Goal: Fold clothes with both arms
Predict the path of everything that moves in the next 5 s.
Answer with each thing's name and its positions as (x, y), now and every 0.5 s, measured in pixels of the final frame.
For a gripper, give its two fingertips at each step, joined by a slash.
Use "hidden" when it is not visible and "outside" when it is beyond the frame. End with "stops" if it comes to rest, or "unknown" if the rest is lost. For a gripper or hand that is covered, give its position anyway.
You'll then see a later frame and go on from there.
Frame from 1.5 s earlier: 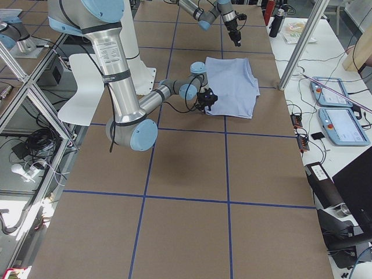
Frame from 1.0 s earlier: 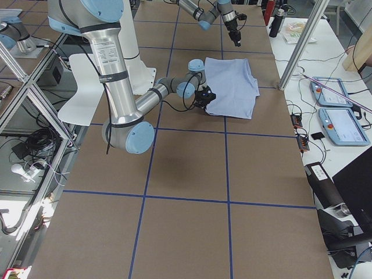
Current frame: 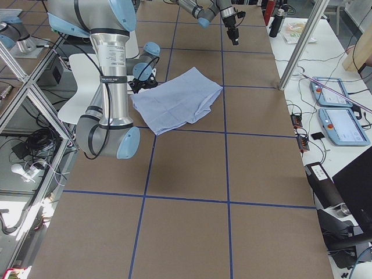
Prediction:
light blue shirt: (175, 101) (175, 101) (175, 101) (175, 101) (176, 101) (178, 100) (185, 96) (201, 90) (213, 85) stops
robot's left gripper: (234, 45)/(236, 45) (215, 52)/(218, 52) (196, 61)/(199, 61) (191, 66)/(193, 67) (192, 68)/(194, 69) (194, 70)/(195, 70) (210, 67)/(210, 67) (242, 64)/(243, 64) (252, 57)/(253, 58) (244, 45)/(246, 46) (239, 43)/(241, 44)
robot's right gripper: (136, 92)/(135, 93) (161, 88)/(149, 91) (198, 94)/(187, 100) (213, 104)/(203, 112) (217, 108)/(208, 116) (218, 110)/(208, 118) (218, 112)/(208, 120) (217, 112)/(207, 120) (210, 100)/(200, 108) (189, 89)/(179, 96) (180, 90)/(170, 97)

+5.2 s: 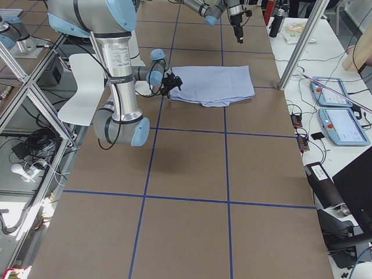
light blue shirt: (213, 85) (213, 85) (212, 85) (212, 85) (210, 85) (210, 85) (210, 85) (209, 85) (205, 84) (207, 83) (212, 83)
robot's left gripper: (239, 43)/(241, 44) (239, 43)/(241, 44) (238, 43)/(241, 44) (217, 52)/(220, 52) (188, 62)/(191, 62) (173, 66)/(176, 68) (169, 68)/(171, 69) (170, 69)/(170, 69) (169, 60)/(169, 60) (180, 51)/(180, 51) (204, 46)/(204, 46)
robot's right gripper: (180, 91)/(169, 98) (178, 94)/(170, 99) (174, 95)/(174, 96) (173, 94)/(173, 94) (170, 93)/(170, 93) (170, 92)/(169, 92) (170, 92)/(170, 92) (170, 91)/(169, 91) (167, 88)/(167, 88) (175, 81)/(175, 82) (198, 80)/(198, 80)

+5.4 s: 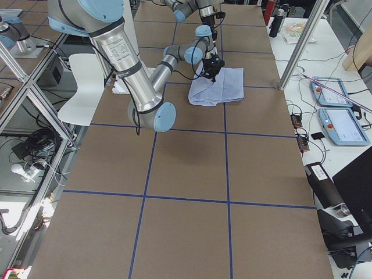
light blue shirt: (216, 84) (219, 85) (223, 86) (225, 86) stops
robot's left gripper: (214, 48)/(214, 48) (227, 53)/(227, 53) (235, 60)/(235, 60) (240, 64)/(240, 64) (242, 63)/(245, 64) (240, 56)/(243, 56) (234, 49)/(236, 50) (231, 30)/(230, 32) (229, 11)/(225, 16) outside/(223, 3) outside
robot's right gripper: (214, 82)/(214, 82) (228, 84)/(227, 84) (235, 88)/(235, 88) (238, 94)/(238, 94) (248, 88)/(242, 92) (244, 83)/(234, 91) (236, 91)/(226, 99) (238, 111)/(229, 121) (227, 143)/(222, 158) (212, 172)/(213, 192) (207, 179)/(211, 199)

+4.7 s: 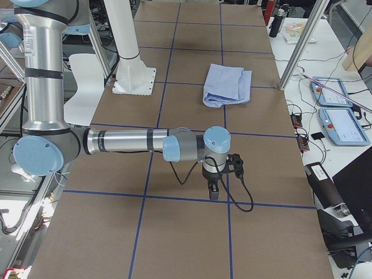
robot's left gripper: outside/(220, 1) outside outside outside outside outside stops
robot's right gripper: (209, 177)/(212, 196) (206, 181)/(210, 201) (204, 185)/(207, 205) (208, 179)/(208, 200) (211, 173)/(210, 193) (211, 172)/(210, 192) (210, 172)/(209, 193) (208, 174)/(207, 194) (206, 174)/(205, 194) (203, 173)/(202, 193) (201, 172)/(200, 192)

